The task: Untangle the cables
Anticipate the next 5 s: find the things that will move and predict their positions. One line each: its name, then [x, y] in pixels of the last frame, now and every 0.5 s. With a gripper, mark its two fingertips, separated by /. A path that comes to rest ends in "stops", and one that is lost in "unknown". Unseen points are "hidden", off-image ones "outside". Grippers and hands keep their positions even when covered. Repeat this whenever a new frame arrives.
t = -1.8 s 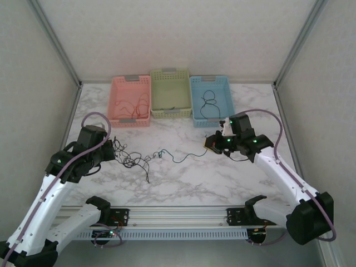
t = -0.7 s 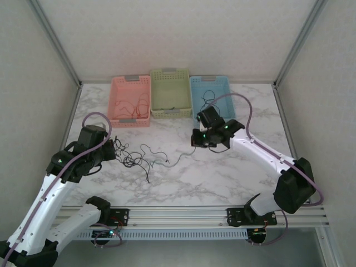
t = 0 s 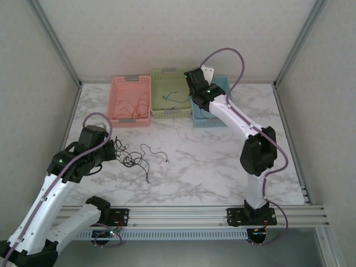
green cable: [176, 97] [169, 85] [167, 96] [169, 96] [171, 96] [171, 96] [171, 96] [171, 97] [171, 100] [171, 103] [169, 103]
robot's right gripper: [204, 86]/[205, 86] [196, 76]/[197, 76] [177, 87]/[185, 90] [197, 86]/[206, 91] [192, 93]/[199, 100] [191, 93]/[194, 96] [193, 94]/[193, 94] [190, 89]/[197, 96] [193, 88]/[198, 95] [194, 90]/[194, 90] [184, 83]/[184, 83]

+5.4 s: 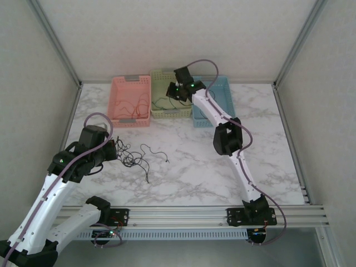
short black cable: [122, 150] [122, 150] [122, 150] [122, 150] [122, 150] [122, 150] [122, 150] [121, 150] [116, 155] stops
short black cable: [120, 147] [120, 147] [120, 147] [120, 147] [120, 147] [120, 147] [120, 147] [118, 146] [109, 153] [99, 153] [90, 148]
long tangled black cable: [139, 160] [139, 160] [139, 160] [139, 160] [139, 160] [139, 160] [139, 160] [143, 159] [180, 158] [199, 158] [206, 158]
robot's left gripper: [110, 146]/[110, 146] [110, 146]/[110, 146] [110, 146]/[110, 146] [110, 146]/[110, 146] [111, 147]/[111, 147] [110, 147]/[111, 147] [111, 146]/[111, 146] [109, 146]/[110, 146] [100, 145]/[100, 145] [83, 147]/[83, 147] [67, 149]/[67, 149]
robot's right gripper: [171, 94]/[171, 94] [172, 105]/[172, 105] [168, 91]/[177, 94] [174, 88]/[183, 90] [164, 146]/[173, 145] [159, 154]/[168, 149] [163, 153]/[167, 151] [194, 142]/[195, 142] [250, 149]/[250, 149] [263, 157]/[263, 157] [271, 162]/[272, 162]

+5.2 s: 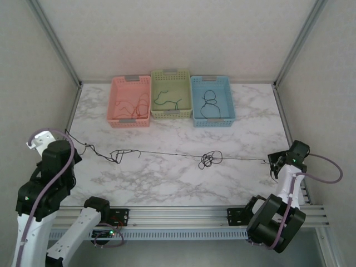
short black cable: [117, 155] [86, 167] [133, 149] [141, 147] [145, 148] [149, 148] [160, 142] [180, 127] [199, 112] [212, 103] [213, 103]
short black cable: [87, 146] [84, 158] [127, 142] [140, 141] [140, 141] [140, 142] [140, 142] [138, 142] stops
long tangled black cable: [209, 159] [234, 166] [229, 167] [227, 166] stops
robot's left gripper: [56, 145]/[56, 145] [65, 138]/[65, 138] [118, 140]/[118, 140] [135, 144]/[136, 144] [141, 145]/[141, 145] [144, 143]/[145, 143] [146, 145]/[146, 145] [133, 144]/[149, 144] [109, 146]/[129, 144] [105, 147]/[126, 145] [122, 152]/[140, 147]
robot's right gripper: [273, 163]/[273, 163] [268, 159]/[268, 159] [240, 147]/[240, 147] [216, 144]/[219, 146] [194, 146]/[204, 145] [159, 151]/[168, 150] [155, 147]/[160, 147] [164, 142]/[164, 142] [216, 106]/[216, 106] [212, 94]/[220, 99] [212, 116]/[220, 120]

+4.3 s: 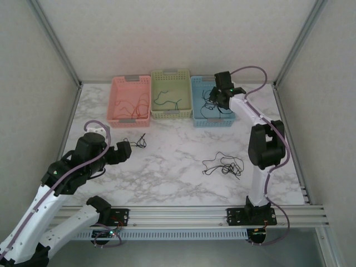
short black cable: [136, 142] [136, 142] [136, 142] [144, 137] [152, 131] [152, 130] [150, 130] [148, 129] [150, 128] [154, 129] [170, 123]
robot's left gripper: [106, 147]/[127, 144] [111, 151]/[131, 146] [128, 151]/[141, 144] [137, 143]/[138, 143] [144, 135]/[144, 135] [149, 140]/[149, 140] [144, 138]/[144, 138] [140, 135]/[140, 135] [137, 136]/[138, 136] [128, 145]/[129, 145] [130, 147]/[134, 149]
robot's right gripper: [215, 98]/[218, 100] [215, 104]/[223, 109] [213, 129]/[222, 132] [216, 131]/[224, 133] [204, 133]/[212, 135] [180, 136]/[187, 135] [170, 132]/[176, 136] [158, 128]/[163, 134] [160, 131]/[160, 132] [187, 127]/[188, 127] [197, 120]/[198, 120]

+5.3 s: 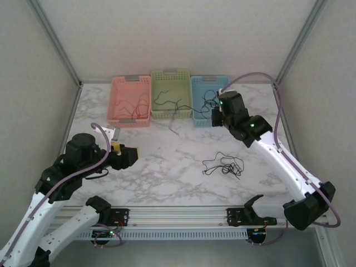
short black cable: [188, 112] [214, 98] [210, 102] [206, 107] stops
long tangled black cable: [225, 166] [225, 166] [225, 166] [225, 166] [225, 166] [225, 166] [225, 166] [225, 166] [225, 166] [219, 164] [203, 160]
robot's left gripper: [124, 145]/[138, 149] [115, 146]/[131, 148] [115, 147]/[131, 149] [115, 147]/[131, 149] [115, 147]/[132, 149] [115, 148]/[132, 149] [116, 148]/[132, 149] [120, 149]/[136, 150] [119, 148]/[135, 150] [116, 147]/[132, 148] [121, 146]/[137, 144]
robot's right gripper: [219, 110]/[219, 110] [239, 89]/[239, 88] [224, 92]/[224, 91] [204, 100]/[205, 100] [208, 105]/[208, 105] [206, 96]/[215, 95] [213, 102]/[225, 102] [221, 150]/[230, 151] [221, 163]/[230, 165] [222, 167]/[225, 167] [205, 158]/[205, 158]

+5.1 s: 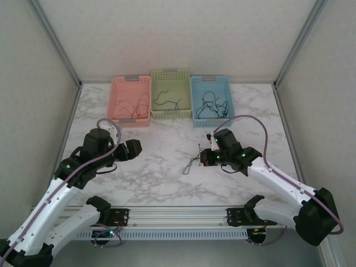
long tangled black cable: [200, 159] [206, 162] [208, 164] [209, 164] [209, 162] [193, 159] [170, 159] [166, 160] [166, 160] [174, 154] [193, 152]
robot's left gripper: [125, 146]/[140, 144] [146, 156]/[159, 153] [174, 157]/[187, 158] [191, 161]/[199, 163] [193, 160]/[193, 160] [164, 120]/[164, 120] [148, 121]/[148, 121] [146, 127]/[146, 127] [143, 128]/[143, 128] [133, 130]/[150, 131] [153, 151]/[167, 152]
robot's right gripper: [201, 157]/[202, 157] [213, 164]/[213, 164] [218, 165]/[222, 165] [220, 164]/[224, 165] [222, 162]/[225, 163] [216, 156]/[226, 158] [194, 156]/[203, 156] [163, 161]/[169, 154] [149, 148]/[152, 145] [167, 133]/[167, 133] [206, 145]/[206, 145]

